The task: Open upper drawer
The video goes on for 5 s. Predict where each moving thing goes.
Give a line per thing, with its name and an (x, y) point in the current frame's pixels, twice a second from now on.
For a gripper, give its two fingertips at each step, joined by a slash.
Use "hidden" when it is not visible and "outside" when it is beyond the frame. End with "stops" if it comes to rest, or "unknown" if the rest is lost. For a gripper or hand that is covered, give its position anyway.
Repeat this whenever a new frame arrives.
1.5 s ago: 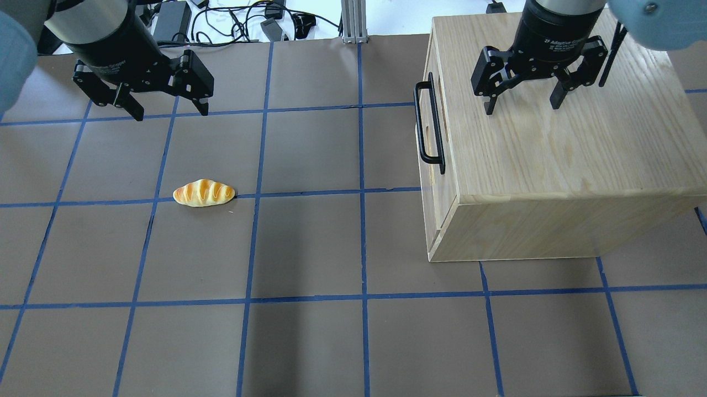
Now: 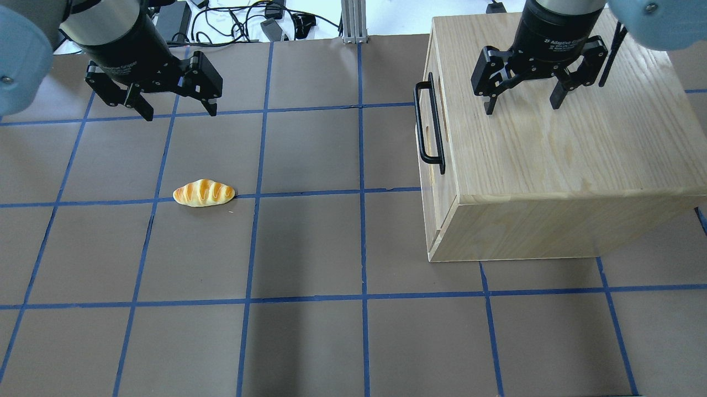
wooden drawer with black handle: (490, 129) (490, 129) (490, 129) (490, 129) (490, 129) (490, 129) (488, 129) (476, 129) (456, 130) (436, 130) (416, 131)
robot's left gripper: (154, 116)/(212, 111) (185, 112)/(241, 106) (284, 113)/(332, 98) (355, 128)/(400, 108) (378, 137)/(421, 115) (380, 139)/(423, 117) (379, 139)/(421, 119) (365, 137)/(409, 123) (352, 139)/(396, 127) (323, 134)/(367, 122) (303, 135)/(347, 124)

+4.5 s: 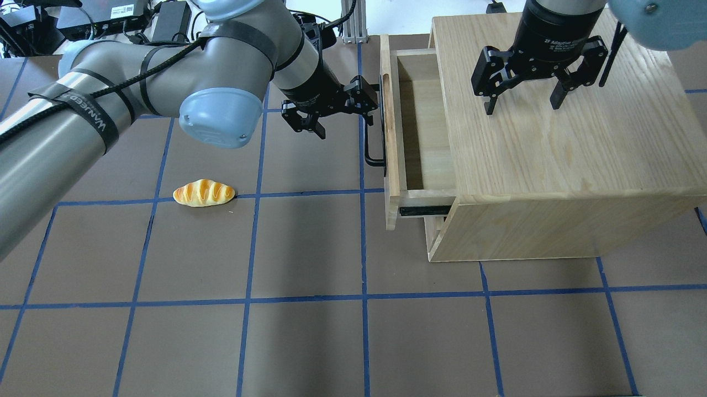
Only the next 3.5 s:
wooden drawer with black handle: (437, 130) (417, 131) (402, 131) stops
robot's left gripper: (325, 134)/(368, 122) (304, 135)/(348, 123) (286, 137)/(330, 125) (271, 139)/(314, 127) (249, 129)/(293, 117) (158, 125)/(212, 122) (134, 126)/(195, 123) (138, 121)/(199, 118)

